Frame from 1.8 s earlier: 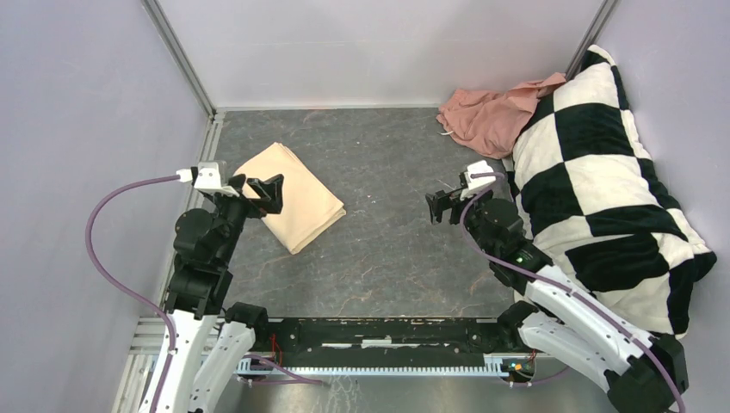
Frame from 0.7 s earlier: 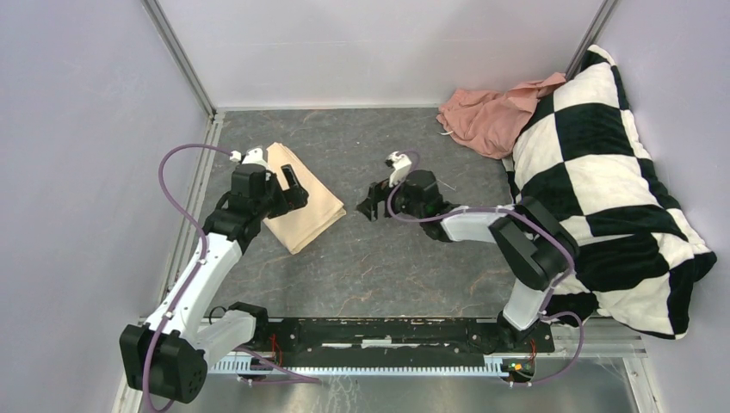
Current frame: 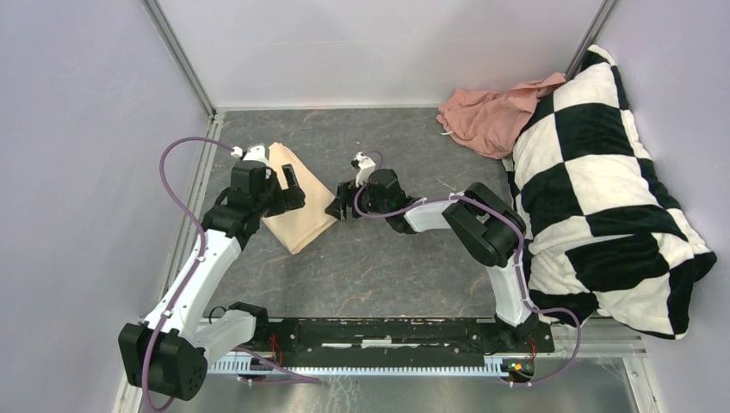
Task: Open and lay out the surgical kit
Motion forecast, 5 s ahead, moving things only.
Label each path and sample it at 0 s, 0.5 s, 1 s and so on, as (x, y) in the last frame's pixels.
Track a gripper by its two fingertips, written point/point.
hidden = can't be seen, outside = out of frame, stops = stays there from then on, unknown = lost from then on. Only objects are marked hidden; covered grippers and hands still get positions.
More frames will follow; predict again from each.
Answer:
beige cloth kit wrap: (287, 197) (287, 197) (307, 200) (326, 203) (333, 205) (344, 187) (335, 175) (326, 165) stops
robot's left gripper: (272, 202)/(302, 194) (270, 204)/(301, 197) (270, 205)/(301, 198) (276, 211)/(304, 199) (296, 218)/(318, 201) (310, 181)/(331, 164) (307, 160)/(329, 147) (282, 163)/(307, 150) (301, 187)/(330, 178) (354, 188)/(382, 194) (350, 191)/(367, 196)
robot's right gripper: (326, 210)/(344, 203) (327, 209)/(338, 206) (343, 211)/(345, 211) (371, 214)/(373, 213) (376, 218)/(380, 218) (373, 215)/(378, 214) (354, 201)/(360, 199) (345, 201)/(363, 195) (394, 199)/(415, 193) (423, 193)/(444, 191) (427, 191)/(446, 191)

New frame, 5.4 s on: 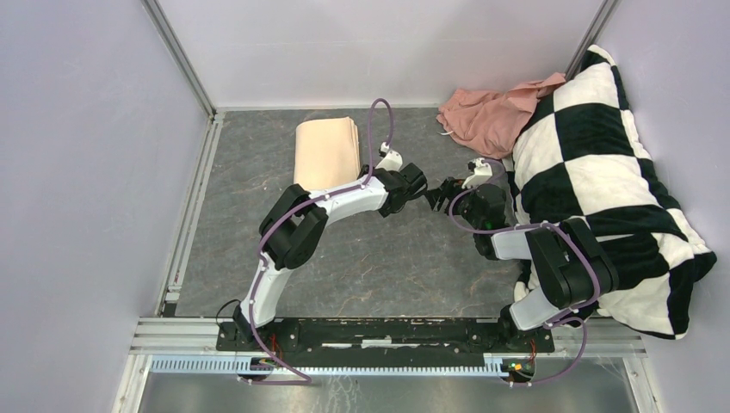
beige cloth kit wrap: (326, 165) (326, 165) (326, 165) (326, 165) (323, 166) (305, 170) (282, 175) stops
robot's left gripper: (349, 191)/(361, 195) (348, 192)/(364, 198) (352, 196)/(358, 198) (350, 196)/(357, 198) (349, 193)/(349, 193) (250, 183)/(250, 183) (213, 210)/(233, 187) (272, 201)/(299, 187) (272, 221)/(291, 202) (274, 215)/(289, 197) (283, 213)/(294, 200)
robot's right gripper: (425, 192)/(444, 191) (424, 194)/(442, 194) (424, 194)/(442, 194) (423, 196)/(441, 196) (423, 196)/(440, 196) (422, 196)/(439, 196) (419, 197)/(435, 196) (414, 198)/(430, 196) stops

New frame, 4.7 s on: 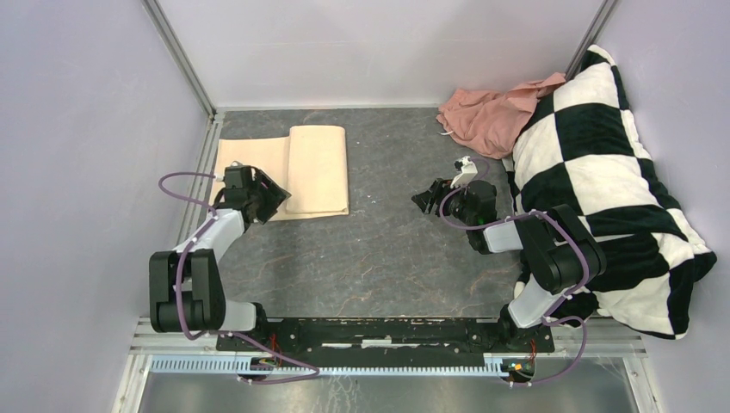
beige cloth kit wrap: (282, 175) (282, 175) (282, 175) (287, 174) (308, 174) (313, 173) stops
robot's left gripper: (277, 209)/(290, 195) (285, 210)/(294, 198) (288, 210)/(297, 199) (314, 182)/(314, 182) (403, 171)/(408, 170) (362, 193)/(392, 193) (326, 196)/(357, 194) (285, 218)/(312, 204) (270, 246)/(283, 220) (263, 234)/(272, 208) (260, 214)/(268, 189)
robot's right gripper: (413, 197)/(428, 195) (412, 197)/(427, 195) (412, 197)/(427, 195) (412, 197)/(427, 195) (435, 192)/(453, 194) (428, 194)/(444, 195) (405, 180)/(414, 180) (404, 178)/(417, 179) (394, 151)/(408, 153) (397, 144)/(409, 146) (405, 149)/(406, 149)

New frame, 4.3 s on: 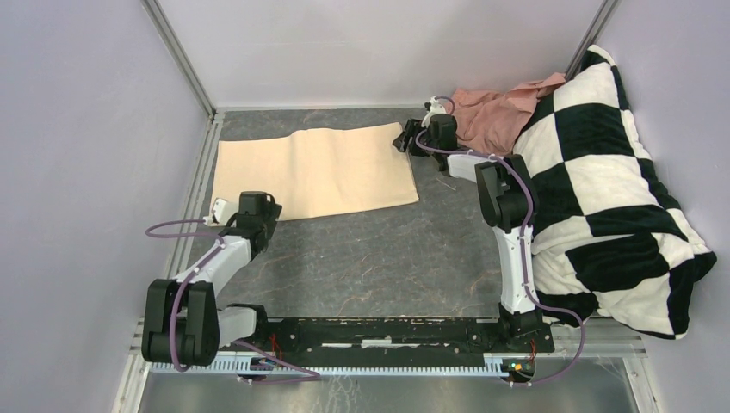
robot's left gripper: (265, 234)/(274, 209) (260, 220)/(268, 195) (260, 203)/(270, 179) (258, 201)/(268, 176) (253, 213)/(267, 188) (277, 159)/(296, 139) (276, 155)/(299, 142) stops
robot's right gripper: (394, 143)/(409, 145) (404, 147)/(405, 147) (407, 151)/(408, 151) (406, 150)/(412, 151) (404, 149)/(414, 150) (398, 123)/(407, 125) (397, 126)/(406, 129) (398, 127)/(408, 130) (397, 128)/(406, 131) (392, 130)/(401, 132) (391, 125)/(401, 126)

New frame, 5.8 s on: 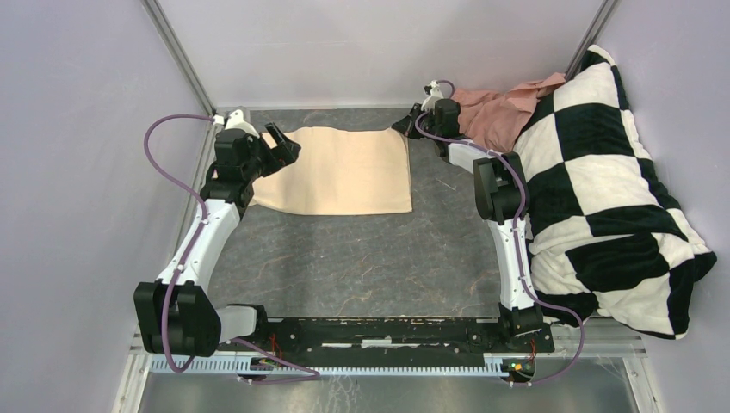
beige cloth kit wrap: (315, 170) (314, 174) (314, 177) (313, 178) (312, 177) (311, 176) (311, 176) (311, 176) (311, 177) (311, 185) (310, 195)
robot's left gripper: (274, 158)/(298, 146) (271, 154)/(296, 143) (262, 150)/(288, 138) (269, 184)/(292, 168) (286, 222)/(296, 197) (297, 210)/(299, 186) (293, 209)/(293, 191) (293, 210)/(293, 193) (279, 193)/(279, 193) (268, 221)/(268, 221) (271, 246)/(271, 246)
robot's right gripper: (393, 126)/(393, 126) (374, 155)/(374, 155) (379, 237)/(379, 237) (380, 247)/(380, 247) (370, 205)/(370, 205) (370, 191)/(370, 191) (370, 191)/(370, 191) (369, 188)/(369, 188) (375, 200)/(375, 200) (389, 237)/(389, 237) (396, 252)/(396, 252)

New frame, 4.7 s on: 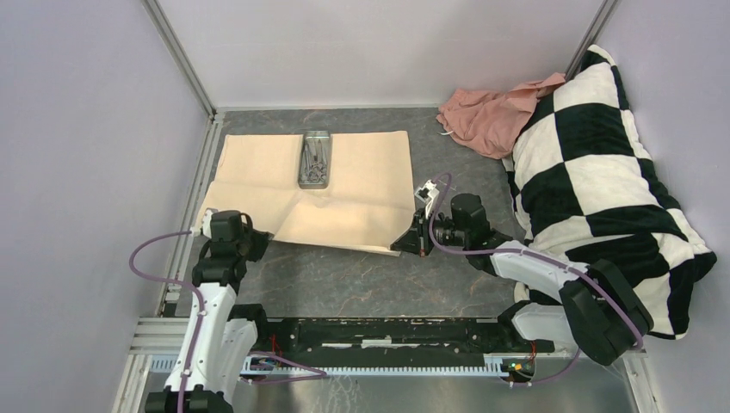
beige cloth kit wrap: (310, 189) (310, 199) (309, 211) (308, 214) (308, 217) (307, 226) stops
robot's left gripper: (269, 235)/(269, 235) (268, 253)/(268, 253) (246, 269)/(257, 248) (236, 243)/(260, 220) (233, 227)/(261, 208) (234, 221)/(262, 204) (247, 221)/(272, 203) (258, 213)/(283, 196) (255, 175)/(276, 153) (253, 175)/(272, 154) (257, 179)/(274, 159)
robot's right gripper: (392, 246)/(392, 246) (401, 260)/(401, 260) (412, 272)/(412, 272) (365, 288)/(374, 272) (351, 302)/(360, 283) (385, 309)/(396, 288) (367, 291)/(381, 267) (363, 295)/(378, 272) (352, 195)/(379, 183) (362, 173)/(388, 163) (374, 178)/(398, 169)

